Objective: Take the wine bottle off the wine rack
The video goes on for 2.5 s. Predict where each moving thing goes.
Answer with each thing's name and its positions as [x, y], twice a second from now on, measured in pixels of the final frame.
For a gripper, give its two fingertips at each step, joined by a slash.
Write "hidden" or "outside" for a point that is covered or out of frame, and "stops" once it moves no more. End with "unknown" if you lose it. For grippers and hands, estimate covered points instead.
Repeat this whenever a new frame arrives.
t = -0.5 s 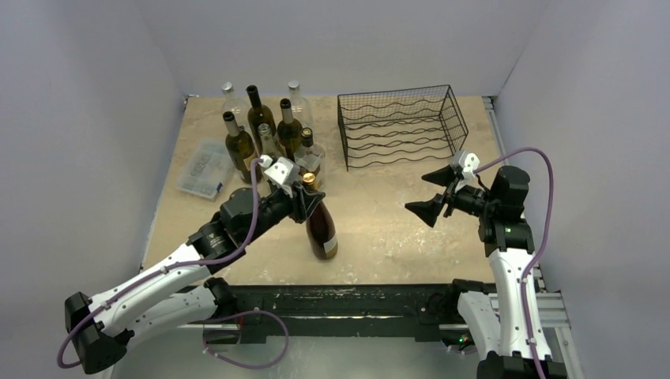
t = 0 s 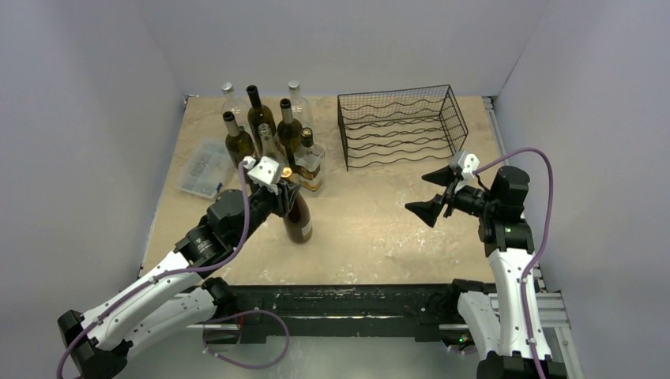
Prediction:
brown wine bottle with gold cap: [296, 213] [271, 198] [269, 195] stops
robot's left gripper: [292, 177]/[299, 181] [264, 161]/[273, 163] [256, 156]/[268, 158] [237, 157]/[270, 159] [228, 176]/[260, 188] [223, 195]/[254, 208]
robot's right gripper: [406, 204]/[421, 177] [407, 204]/[422, 177] [407, 204]/[422, 178] [407, 203]/[423, 177] [420, 185]/[446, 169] [449, 166]/[485, 159]

